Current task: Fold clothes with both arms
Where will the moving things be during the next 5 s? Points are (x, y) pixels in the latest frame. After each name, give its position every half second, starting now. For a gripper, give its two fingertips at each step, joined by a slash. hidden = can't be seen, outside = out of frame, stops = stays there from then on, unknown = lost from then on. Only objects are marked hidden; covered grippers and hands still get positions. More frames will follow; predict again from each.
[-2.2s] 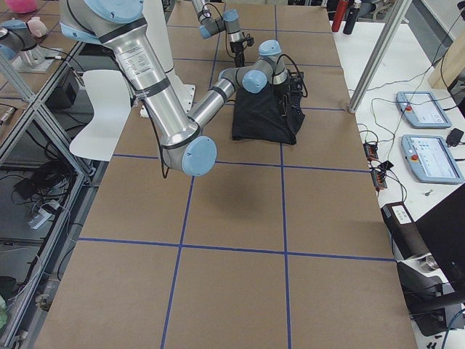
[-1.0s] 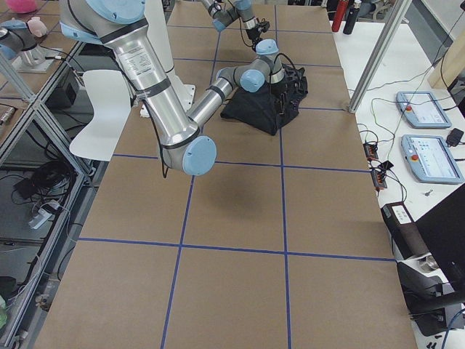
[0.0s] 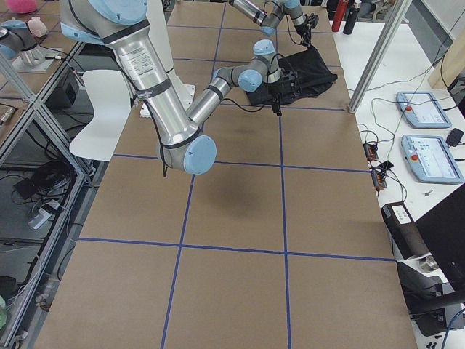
black garment: (289, 79) (289, 79) (289, 80) (289, 80) (289, 80) (289, 80) (289, 80) (289, 80) (289, 80) (284, 81) (276, 82)
robot's left gripper: (310, 49)/(309, 49) (316, 35)/(311, 43) (315, 32)/(310, 40) (312, 32)/(308, 40) stops
robot's right gripper: (281, 102)/(279, 115) (277, 100)/(275, 113) (277, 89)/(274, 102) (272, 90)/(267, 102) (266, 92)/(262, 103) (265, 97)/(262, 105) (265, 98)/(262, 105) (265, 100)/(263, 104) (264, 101)/(264, 102) (261, 96)/(261, 97) (239, 91)/(238, 91)

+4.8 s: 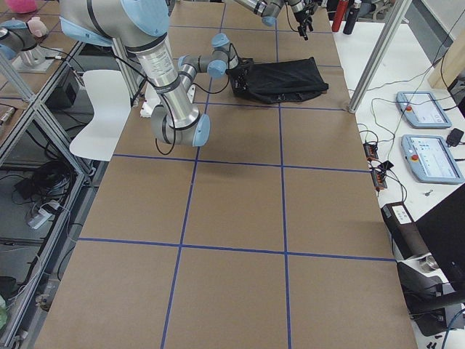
black garment: (280, 81) (269, 85) (264, 86) stops
robot's right gripper: (247, 91)/(247, 91) (229, 92)/(229, 92) (230, 90)/(229, 94) (242, 87)/(240, 98) (264, 84)/(264, 94) (271, 88)/(271, 96) (271, 84)/(271, 91) (270, 86)/(270, 92) stops

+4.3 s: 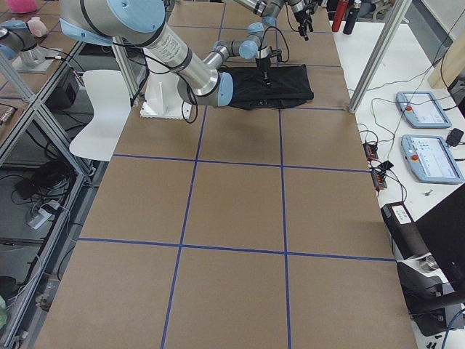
robot's right gripper: (269, 88)/(269, 88) (269, 88)/(269, 90) (269, 90)/(269, 92) (269, 89)/(269, 89) (269, 94)/(269, 94) (266, 103)/(266, 104) (271, 93)/(271, 101) (256, 84)/(255, 91) (245, 91)/(244, 96) (246, 96)/(246, 100) (246, 100)/(247, 103)

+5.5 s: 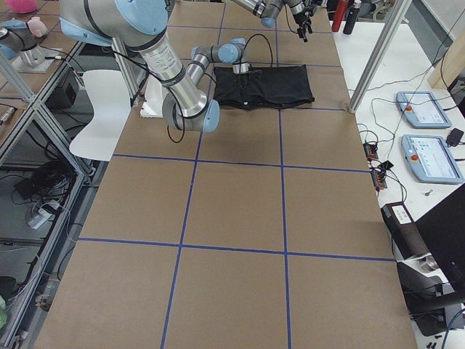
robot's left gripper: (310, 34)/(306, 42) (308, 38)/(306, 44) (285, 53)/(285, 56) (256, 62)/(257, 64) (234, 69)/(236, 70) (227, 71)/(229, 72) (223, 64)/(226, 65) (217, 65)/(219, 68) (216, 68)/(218, 70) (217, 69)/(218, 72) (218, 72)/(218, 72)
robot's right gripper: (245, 106)/(246, 109) (245, 83)/(244, 89) (241, 76)/(236, 86) (238, 76)/(233, 88) (239, 82)/(234, 96) (242, 86)/(238, 100) (243, 87)/(239, 100) stops

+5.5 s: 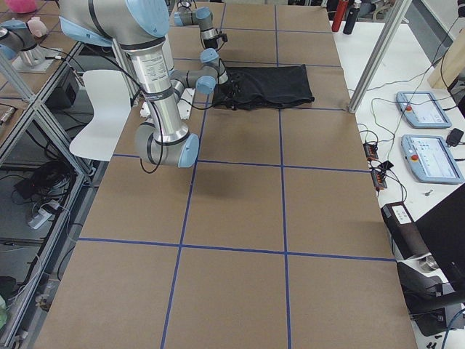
black garment: (263, 87) (263, 87) (263, 87) (263, 87) (263, 87) (260, 88) (257, 90) (257, 92) (263, 93) (269, 91) (272, 92)
robot's left gripper: (218, 72)/(218, 72) (218, 71)/(218, 72) (218, 72)/(218, 72) (218, 72)/(218, 72) (218, 71)/(218, 71) (216, 67)/(216, 67) (212, 61)/(212, 61) (219, 62)/(219, 62) (242, 59)/(242, 59) (267, 55)/(267, 55) (283, 61)/(284, 61)
robot's right gripper: (239, 98)/(235, 110) (241, 100)/(238, 110) (240, 101)/(237, 109) (238, 102)/(236, 108) (238, 103)/(238, 104) (235, 100)/(235, 100) (227, 95)/(227, 95) (234, 93)/(234, 93) (245, 94)/(245, 95) (260, 92)/(260, 93) (272, 92)/(271, 93)

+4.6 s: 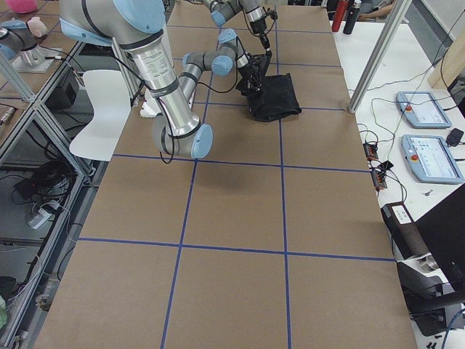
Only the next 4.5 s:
robot's left gripper: (270, 56)/(270, 56) (284, 61)/(285, 61) (288, 66)/(288, 67) (290, 71)/(290, 71) (292, 72)/(292, 72) (296, 58)/(297, 64) (297, 51)/(296, 57) (293, 48)/(291, 55) stops
robot's right gripper: (262, 92)/(262, 93) (273, 93)/(272, 93) (280, 97)/(280, 98) (283, 100)/(283, 100) (285, 99)/(284, 101) (289, 77)/(284, 87) (273, 71)/(268, 81) (274, 87)/(273, 89) (292, 97)/(292, 97) (312, 92)/(312, 92)

